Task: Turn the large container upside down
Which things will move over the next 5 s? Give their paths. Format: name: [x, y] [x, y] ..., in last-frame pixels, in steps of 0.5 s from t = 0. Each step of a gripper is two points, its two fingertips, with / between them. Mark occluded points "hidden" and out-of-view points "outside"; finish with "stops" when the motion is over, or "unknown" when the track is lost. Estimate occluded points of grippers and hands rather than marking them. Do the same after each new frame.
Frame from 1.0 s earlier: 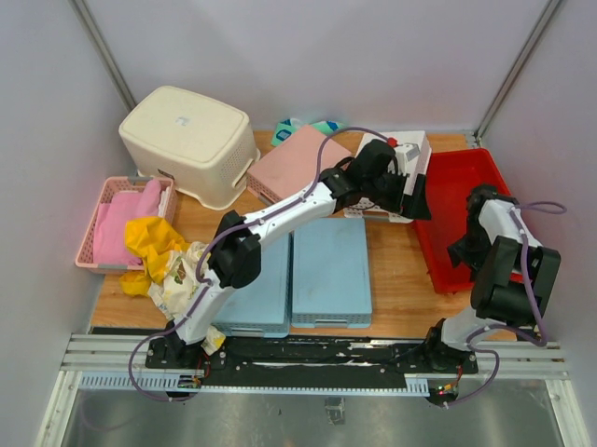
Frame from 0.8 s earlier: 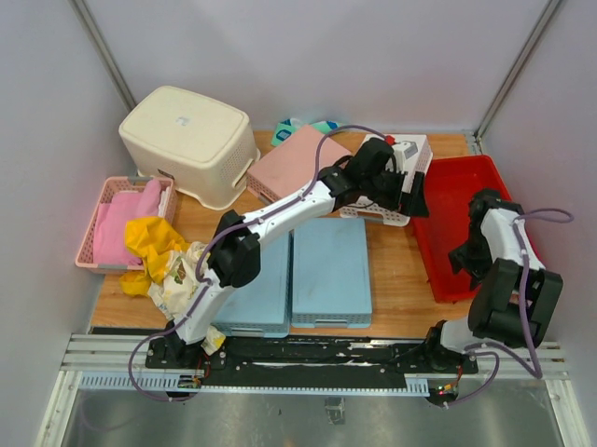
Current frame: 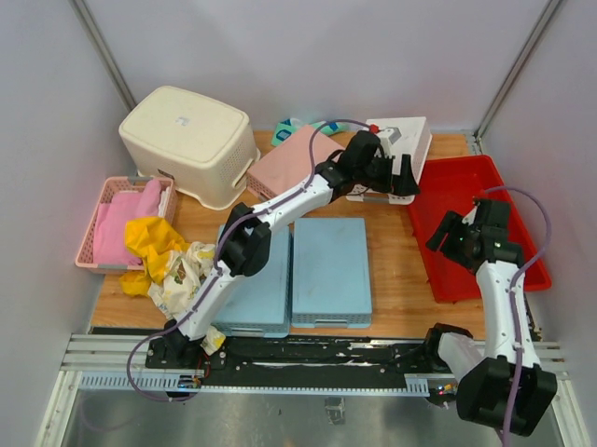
large red plastic bin: [479, 228] [479, 230] [474, 235] [457, 232] [442, 215] [431, 207] [430, 208] [435, 214] [449, 225] [459, 236] [457, 247]
robot's left gripper: [395, 187]/[419, 192] [387, 190]/[411, 193] [383, 187]/[406, 189] [382, 187]/[404, 189] [384, 178]/[406, 181] [388, 175]/[409, 179] [389, 182]/[410, 186] [391, 186]/[412, 191] [395, 190]/[416, 196] [403, 191]/[424, 199] [402, 194]/[424, 202]
robot's right gripper: [428, 244]/[447, 255] [419, 257]/[430, 260] [426, 249]/[430, 250] [420, 233]/[423, 235] [414, 191]/[415, 194] [418, 184]/[417, 187] [419, 197]/[425, 210] [437, 207]/[448, 220] [470, 233]/[486, 248] [499, 260]/[515, 277] [485, 269]/[503, 284]

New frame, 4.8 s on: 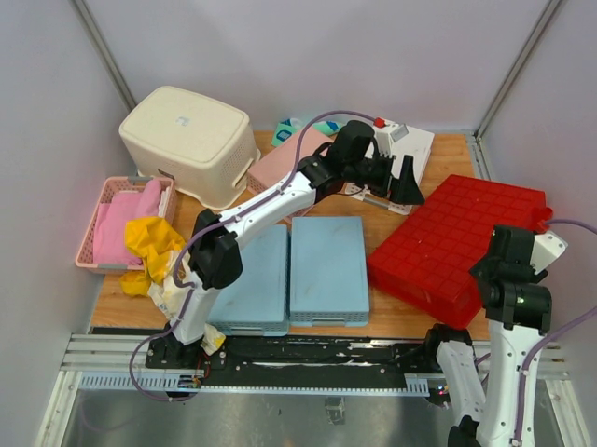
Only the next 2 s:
robot's left gripper: [403, 194]/[424, 202] [393, 212]/[415, 217] [385, 236]/[408, 240] [391, 241]/[413, 247] [341, 179]/[371, 193]
robot's right gripper: [488, 271]/[506, 286] [476, 264]/[496, 279] [466, 263]/[489, 279] [452, 250]/[477, 264] [426, 211]/[451, 217]

